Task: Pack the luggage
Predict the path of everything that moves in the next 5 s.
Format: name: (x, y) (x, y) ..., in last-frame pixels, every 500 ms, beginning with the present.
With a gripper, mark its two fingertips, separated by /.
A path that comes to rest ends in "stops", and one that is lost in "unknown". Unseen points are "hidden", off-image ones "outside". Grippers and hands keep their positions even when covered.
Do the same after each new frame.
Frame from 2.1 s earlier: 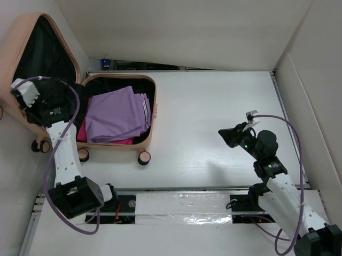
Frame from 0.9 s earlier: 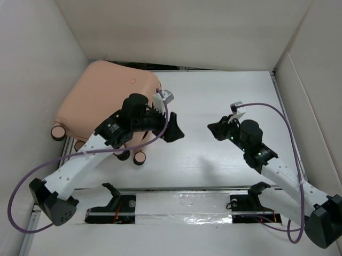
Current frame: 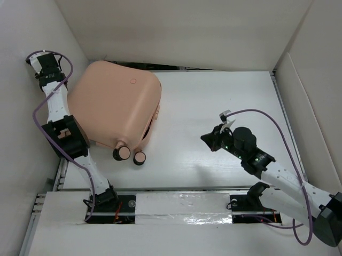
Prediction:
pink hard-shell suitcase: (113, 108) (122, 110) (140, 119) (163, 126) (186, 121) (186, 121) (185, 119) (175, 108) (178, 105) stops
robot's left gripper: (55, 87)/(58, 84) (71, 103)/(75, 101) (101, 114)/(104, 112) (115, 136)/(119, 133) (130, 133)/(138, 129) (123, 107)/(132, 98) (124, 99)/(133, 89) (120, 114)/(127, 105) (126, 132)/(132, 127) (120, 136)/(125, 130) (125, 123)/(131, 117)
robot's right gripper: (202, 135)/(202, 135) (198, 135)/(198, 135) (193, 119)/(195, 118) (195, 93)/(198, 92) (215, 82)/(216, 82) (244, 126)/(244, 126) (230, 131)/(230, 131) (217, 90)/(220, 90) (230, 92)/(230, 92) (232, 123)/(232, 123) (232, 124)/(232, 124)

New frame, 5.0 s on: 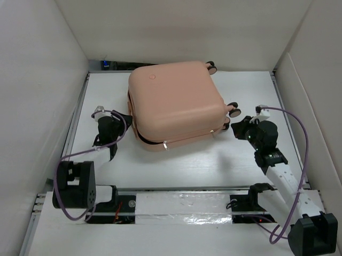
pink hard-shell suitcase: (178, 105) (178, 105) (175, 106) (172, 105) (172, 105) (172, 105) (172, 103) (172, 103) (172, 103) (171, 101) (174, 100)
robot's left gripper: (125, 123)/(131, 117) (132, 120)/(134, 118) (135, 130)/(137, 128) (146, 141)/(149, 138) (147, 141)/(149, 140) (165, 147)/(167, 147) (158, 147)/(165, 146) (155, 146)/(161, 145) (151, 144)/(158, 143) (155, 144)/(162, 143) (159, 142)/(166, 141)
robot's right gripper: (232, 124)/(232, 124) (229, 122)/(230, 122) (227, 103)/(228, 103) (222, 82)/(230, 83) (206, 139)/(209, 137) (195, 143)/(201, 140) (194, 138)/(198, 136) (195, 138)/(198, 136) (195, 138)/(201, 134) (193, 136)/(193, 136) (190, 146)/(190, 146)

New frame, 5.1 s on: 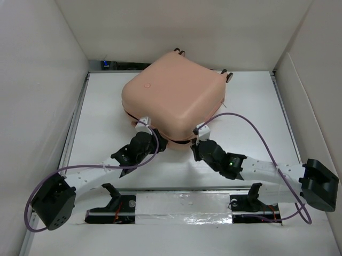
pink hard-shell suitcase: (174, 100) (179, 99) (182, 98) (182, 98) (183, 97) (184, 95) (182, 100) (182, 106) (186, 102) (195, 99) (192, 100)
robot's left gripper: (160, 142)/(167, 141) (164, 139)/(171, 138) (155, 135)/(168, 132) (147, 136)/(158, 132) (147, 130)/(154, 127) (151, 124)/(155, 122) (154, 140)/(158, 138) (165, 150)/(170, 149) (177, 143)/(182, 142) (187, 141)/(191, 140) (171, 141)/(174, 140)
robot's right gripper: (189, 147)/(189, 147) (191, 147)/(191, 147) (189, 167)/(189, 167) (195, 153)/(201, 151) (196, 142)/(202, 140) (195, 138)/(197, 137) (200, 144)/(200, 144) (209, 150)/(209, 150) (191, 163)/(191, 163) (195, 157)/(195, 157) (220, 135)/(227, 134)

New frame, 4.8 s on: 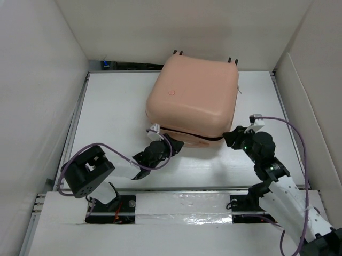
pink hard-shell suitcase: (193, 100) (190, 100) (190, 100) (191, 100) (198, 100) (211, 100) (216, 104) (218, 107) (220, 109) (221, 107) (202, 105)
robot's left gripper: (179, 143)/(183, 141) (171, 137)/(172, 136) (170, 142)/(176, 141) (173, 144)/(185, 142) (181, 140)/(184, 138) (177, 134)/(180, 132) (171, 131)/(174, 128) (167, 136)/(175, 132) (166, 127)/(175, 123) (171, 121)/(173, 119) (165, 136)/(168, 135)
robot's right gripper: (223, 133)/(228, 133) (212, 144)/(218, 143) (213, 143)/(215, 142) (211, 146)/(211, 146) (208, 150)/(208, 150) (191, 151)/(191, 151) (178, 147)/(178, 147) (182, 147)/(191, 142) (254, 123)/(254, 123) (272, 131)/(272, 131) (249, 107)/(249, 107)

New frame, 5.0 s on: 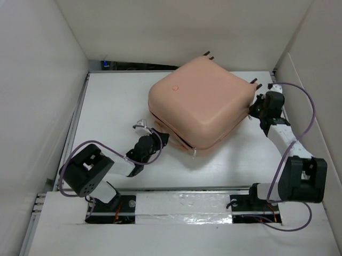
pink hard-shell suitcase: (202, 105) (173, 102) (169, 101) (165, 100) (161, 99) (161, 99) (160, 98) (159, 96) (158, 96) (169, 96) (179, 93)
robot's left gripper: (165, 136)/(168, 135) (185, 156)/(189, 156) (192, 157)/(193, 157) (184, 156)/(195, 154) (178, 152)/(189, 148) (173, 155)/(181, 150) (168, 151)/(176, 144) (167, 146)/(175, 139) (167, 143)/(173, 136) (173, 138)/(174, 136) (169, 133)/(171, 130)
robot's right gripper: (249, 107)/(249, 107) (212, 88)/(218, 88) (226, 120)/(226, 120) (216, 114)/(223, 112) (208, 118)/(211, 117) (205, 119)/(208, 117) (202, 123)/(205, 121) (198, 130)/(201, 128) (198, 126)/(198, 126) (204, 135)/(204, 135) (188, 141)/(188, 141)

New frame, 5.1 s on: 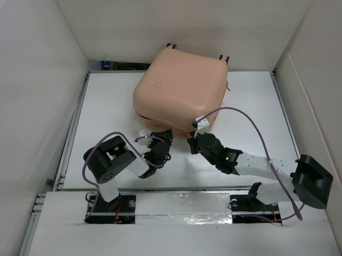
pink hard-shell suitcase: (181, 93) (183, 95) (185, 99) (185, 100) (185, 100) (187, 101) (194, 109) (186, 110) stops
robot's left gripper: (169, 133)/(171, 130) (169, 132)/(171, 130) (169, 149)/(178, 143) (130, 108)/(133, 104) (122, 96)/(127, 89) (134, 107)/(139, 100) (147, 132)/(154, 127) (155, 151)/(166, 148) (140, 132)/(149, 126) (135, 136)/(139, 132) (143, 143)/(149, 138)
robot's right gripper: (186, 140)/(186, 140) (173, 136)/(173, 136) (170, 158)/(180, 150) (232, 111)/(232, 111) (237, 114)/(237, 114) (224, 110)/(224, 110) (229, 102)/(229, 102) (216, 87)/(225, 87) (234, 81)/(241, 82) (226, 135)/(227, 134) (217, 143)/(221, 142)

